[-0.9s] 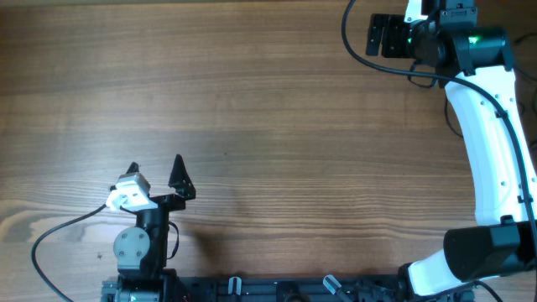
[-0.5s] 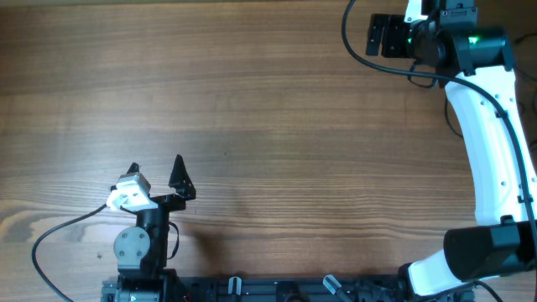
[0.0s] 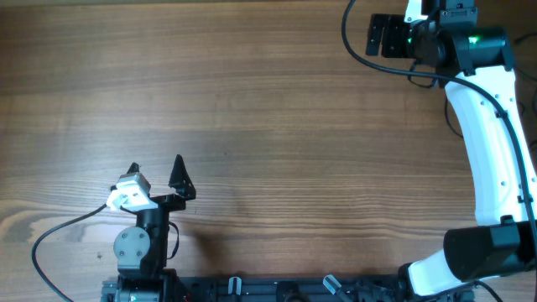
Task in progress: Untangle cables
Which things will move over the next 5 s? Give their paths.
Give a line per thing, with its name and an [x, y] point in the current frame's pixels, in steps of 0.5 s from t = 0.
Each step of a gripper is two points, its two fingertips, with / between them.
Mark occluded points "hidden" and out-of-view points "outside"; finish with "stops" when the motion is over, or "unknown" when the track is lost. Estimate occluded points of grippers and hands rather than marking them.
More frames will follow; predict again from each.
robot's right gripper: [370, 32]/[418, 33] [370, 32]/[418, 33] [368, 16]/[418, 12] [384, 51]/[438, 46] [395, 102]/[448, 97] [399, 131]/[452, 125] [390, 144]/[441, 136] [389, 150]/[440, 141] [382, 154]/[430, 146] [378, 158]/[425, 150] [378, 158]/[425, 150]

